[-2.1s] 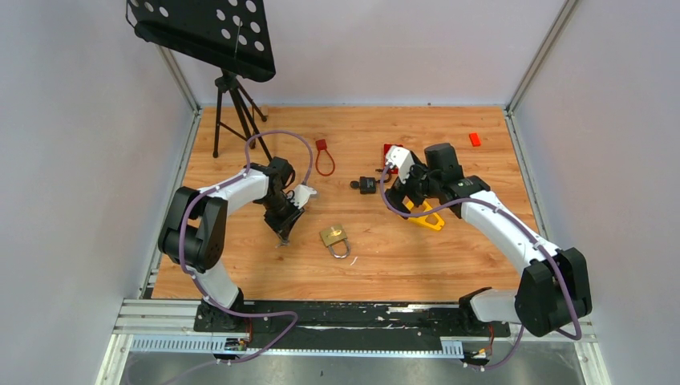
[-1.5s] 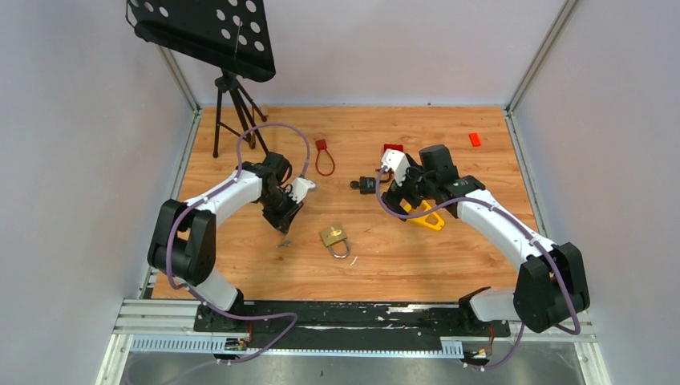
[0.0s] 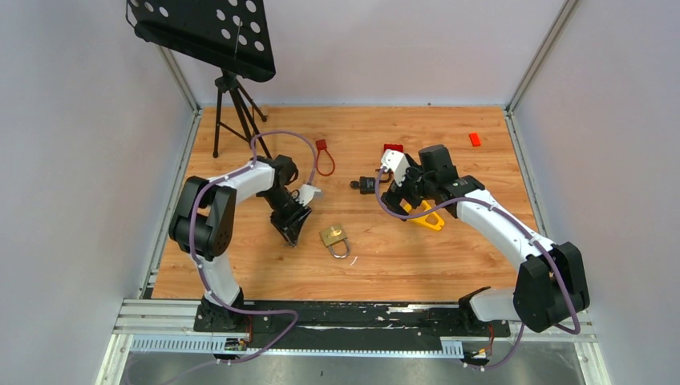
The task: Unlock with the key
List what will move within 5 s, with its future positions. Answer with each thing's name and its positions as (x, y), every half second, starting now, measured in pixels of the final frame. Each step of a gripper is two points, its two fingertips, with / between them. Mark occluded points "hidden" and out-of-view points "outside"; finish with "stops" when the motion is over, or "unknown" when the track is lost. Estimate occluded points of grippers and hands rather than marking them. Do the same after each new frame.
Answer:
small silver key: (288, 244) (285, 244) (283, 245) hidden hidden (284, 241) hidden hidden hidden hidden (290, 217)
robot's left gripper: (290, 241)/(296, 245) (286, 234)/(293, 241) (283, 234)/(287, 244) (289, 237)/(291, 245) (289, 240)/(289, 241) (291, 236)/(293, 241) (284, 232)/(289, 246) (286, 234)/(288, 240) (293, 238)/(295, 242) (301, 237)/(302, 241) (318, 211)/(319, 215)
robot's right gripper: (387, 209)/(402, 183) (387, 211)/(402, 184) (387, 213)/(401, 187) (388, 213)/(401, 187) (388, 214)/(401, 187) (388, 214)/(401, 187) (387, 214)/(401, 187) (387, 215)/(401, 189) (386, 216)/(400, 190) (384, 218)/(397, 191) (362, 211)/(369, 184)

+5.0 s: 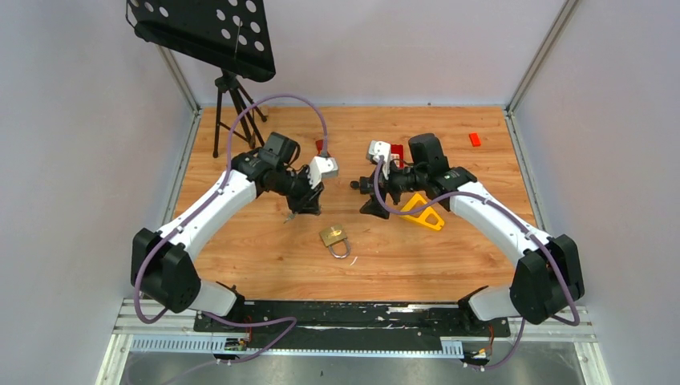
small silver key: (290, 217) (336, 211) (368, 238) (404, 270) (411, 277) (411, 277) (410, 277) hidden hidden hidden hidden
robot's left gripper: (319, 209)/(320, 213) (333, 201)/(334, 204) (328, 207)/(329, 212) (314, 207)/(319, 220) (312, 204)/(318, 218) (312, 205)/(318, 219) (312, 205)/(318, 219) (317, 204)/(322, 216) (346, 188)/(350, 200) (346, 171)/(354, 185) (356, 170)/(364, 184)
robot's right gripper: (360, 210)/(367, 183) (341, 206)/(343, 181) (341, 212)/(342, 188) (399, 256)/(400, 229) (415, 278)/(413, 252) (411, 277)/(409, 261) (410, 272)/(410, 269) (391, 240)/(391, 239) (359, 186)/(360, 185) (358, 172)/(358, 171) (360, 164)/(360, 164)

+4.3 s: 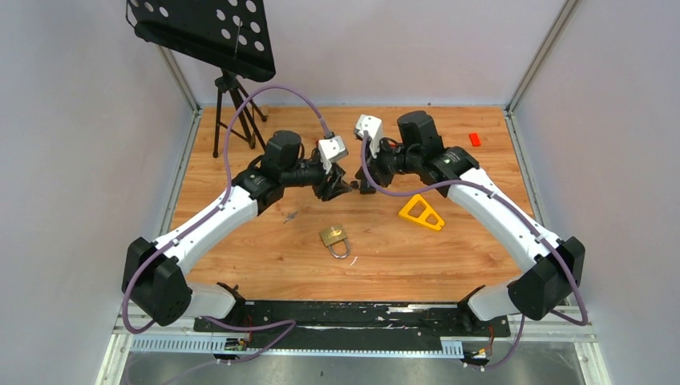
small silver key: hidden hidden hidden hidden hidden (373, 179) (378, 174) (379, 172) (375, 188) (373, 204) (373, 210)
robot's left gripper: (346, 174)/(352, 188) (352, 170)/(360, 185) (362, 173)/(367, 182) (367, 176)/(368, 177) (369, 179)/(369, 179) (372, 184)/(372, 184) (374, 184)/(374, 184) (375, 184)/(375, 184) (374, 188)/(374, 188) (369, 208)/(369, 208) (371, 208)/(371, 208)
robot's right gripper: (357, 175)/(358, 174) (359, 165)/(359, 164) (362, 164)/(363, 163) (364, 165)/(364, 165) (371, 168)/(371, 168) (376, 173)/(376, 173) (382, 171)/(383, 171) (385, 172)/(386, 171) (388, 171)/(391, 169) (387, 180)/(392, 166) (372, 211)/(372, 199)

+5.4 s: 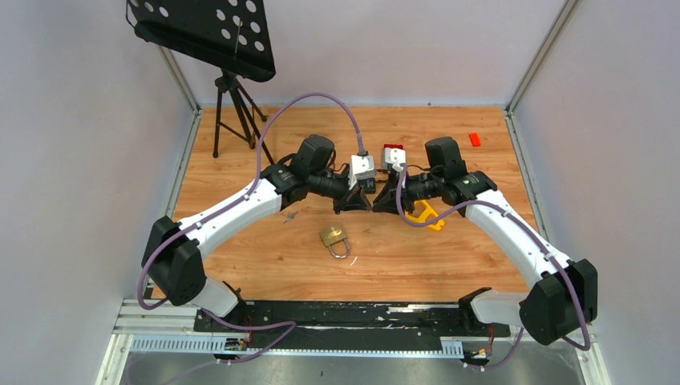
small silver key: (373, 210) (373, 210) (378, 207) (383, 204) (390, 200) stops
robot's left gripper: (371, 209)/(371, 209) (371, 209)/(371, 209) (370, 208)/(370, 208) (350, 185)/(355, 206) (335, 207)/(338, 228) (332, 220)/(337, 241) (333, 224)/(338, 249) (323, 217)/(328, 244) (302, 214)/(309, 241) (308, 220)/(316, 246) (317, 227)/(326, 251)
robot's right gripper: (372, 209)/(373, 204) (373, 207)/(373, 206) (373, 208)/(373, 207) (377, 211)/(377, 210) (397, 196)/(397, 195) stops

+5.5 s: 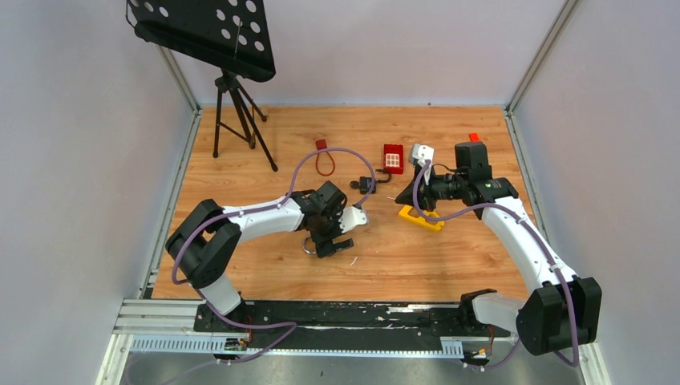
brass padlock: (321, 245) (321, 245) (320, 245) hidden (337, 234) (342, 237) stops
small silver key: (392, 199) (392, 199) (392, 199) (392, 199) (387, 203) hidden hidden (370, 232) stops
robot's left gripper: (324, 228)/(331, 254) (325, 231)/(330, 251) (324, 232)/(329, 251) (329, 223)/(333, 244) (343, 220)/(343, 242) (352, 225)/(347, 248) stops
robot's right gripper: (396, 200)/(396, 199) (396, 200)/(396, 199) (396, 200)/(396, 199) (395, 200)/(395, 199) (390, 203)/(390, 202) (380, 219)/(380, 217) (376, 233)/(376, 232) (373, 233)/(372, 232) (372, 232)/(372, 231) (372, 236)/(372, 235) (370, 239)/(369, 239)

